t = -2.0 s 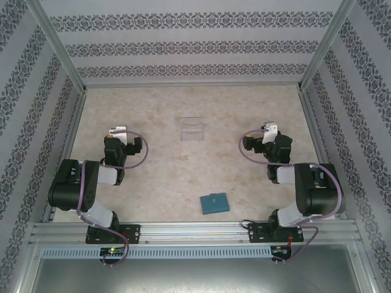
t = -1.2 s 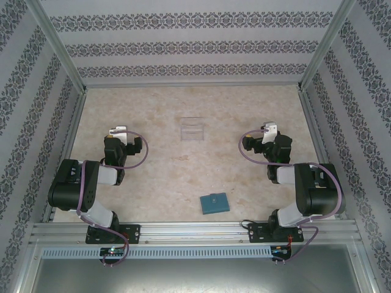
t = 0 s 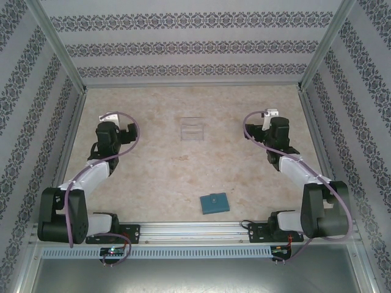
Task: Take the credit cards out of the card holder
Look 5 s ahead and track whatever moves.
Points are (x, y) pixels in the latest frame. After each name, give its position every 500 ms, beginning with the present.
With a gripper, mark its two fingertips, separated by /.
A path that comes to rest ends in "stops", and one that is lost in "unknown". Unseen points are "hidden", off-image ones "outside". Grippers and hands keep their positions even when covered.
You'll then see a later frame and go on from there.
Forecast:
clear acrylic card stand: (192, 129) (192, 129) (192, 129) (192, 129) (192, 129) (192, 129) (192, 129) (198, 139) (200, 146) stops
robot's left gripper: (109, 127)/(131, 125) (116, 134)/(137, 128) (117, 143)/(139, 139) (114, 144)/(136, 140) stops
robot's right gripper: (249, 125)/(270, 124) (229, 125)/(243, 126) (211, 124)/(219, 125) (203, 120)/(208, 120) (201, 119)/(205, 120) (202, 121)/(205, 122) (203, 123)/(205, 124) (211, 132)/(212, 133) (211, 140)/(213, 140) (211, 136)/(218, 137) (205, 158)/(214, 152)

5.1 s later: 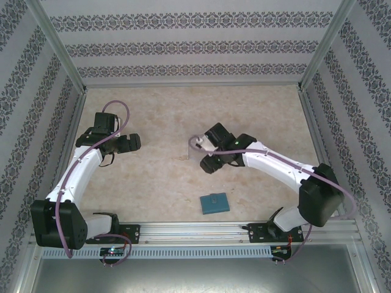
teal card holder: (214, 203) (214, 203) (215, 203) (215, 203) (214, 203) (199, 197) (197, 194) (195, 192) (192, 189) stops
robot's left gripper: (114, 146)/(136, 143) (114, 146)/(136, 143) (115, 146)/(137, 143) (115, 146)/(137, 143) (115, 146)/(137, 143) (116, 146)/(137, 143) (116, 147)/(138, 144) (117, 147)/(138, 144) (117, 148)/(138, 145) (127, 150)/(147, 147) (167, 163)/(175, 163)
robot's right gripper: (205, 166)/(213, 157) (214, 201)/(215, 183) (216, 210)/(212, 191) (216, 213)/(213, 195) (214, 210)/(213, 196) (196, 201)/(202, 189) (190, 196)/(202, 191) (189, 193)/(202, 192) (186, 188)/(202, 189) (185, 184)/(204, 185) (197, 182)/(210, 183)

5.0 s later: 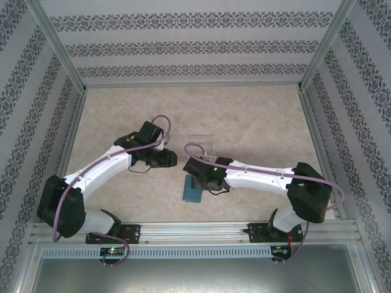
robot's left gripper: (168, 163)/(176, 163) (177, 180)/(177, 180) (177, 180)/(177, 180) (177, 180)/(177, 180) (183, 180)/(183, 180) (186, 184)/(186, 184) (185, 185)/(185, 184) (182, 184)/(187, 182) (178, 183)/(192, 183) (176, 186)/(193, 188) (175, 186)/(193, 189)
robot's right gripper: (197, 182)/(210, 183) (196, 187)/(204, 188) (191, 186)/(200, 187) (192, 188)/(199, 189) (195, 188)/(195, 188) (193, 186)/(193, 186) (201, 186)/(207, 187) (208, 188)/(209, 188) stops

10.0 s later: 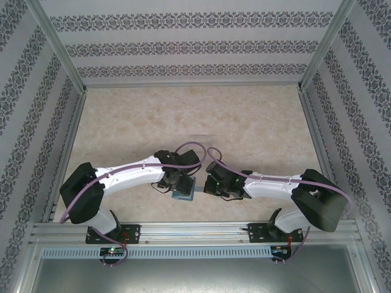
teal card holder: (183, 188) (181, 187) (177, 187) (176, 188) (176, 189) (174, 190) (175, 190) (177, 189) (178, 189) (175, 189) (175, 189)
robot's left gripper: (169, 185)/(185, 190) (161, 185)/(171, 187) (162, 189)/(165, 189) (162, 194)/(164, 194) (155, 195)/(164, 195) (151, 195)/(163, 196) (146, 192)/(162, 193) (156, 180)/(167, 180) (170, 182)/(176, 182) (166, 188)/(173, 187) (166, 190)/(172, 188)
robot's right gripper: (207, 188)/(208, 188) (207, 188)/(208, 188) (207, 188)/(209, 188) (209, 185)/(216, 185) (193, 178)/(199, 179) (192, 186)/(198, 186) (193, 186)/(199, 186) (193, 184)/(199, 184) (192, 185)/(198, 185) (190, 185)/(195, 186) (188, 186)/(194, 187)

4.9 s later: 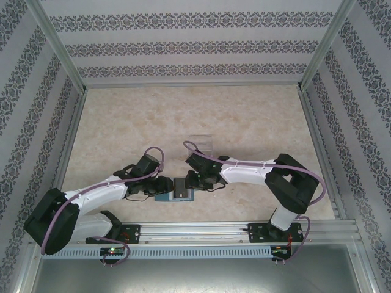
robot's right gripper: (188, 186)/(194, 187) (188, 186)/(194, 187) (186, 185)/(192, 186) (185, 185)/(191, 186) (186, 185)/(191, 186) (190, 186)/(197, 187) (191, 186)/(197, 187) (192, 187)/(197, 187) (192, 187)/(198, 187) (194, 186)/(199, 186) (184, 182)/(187, 182)

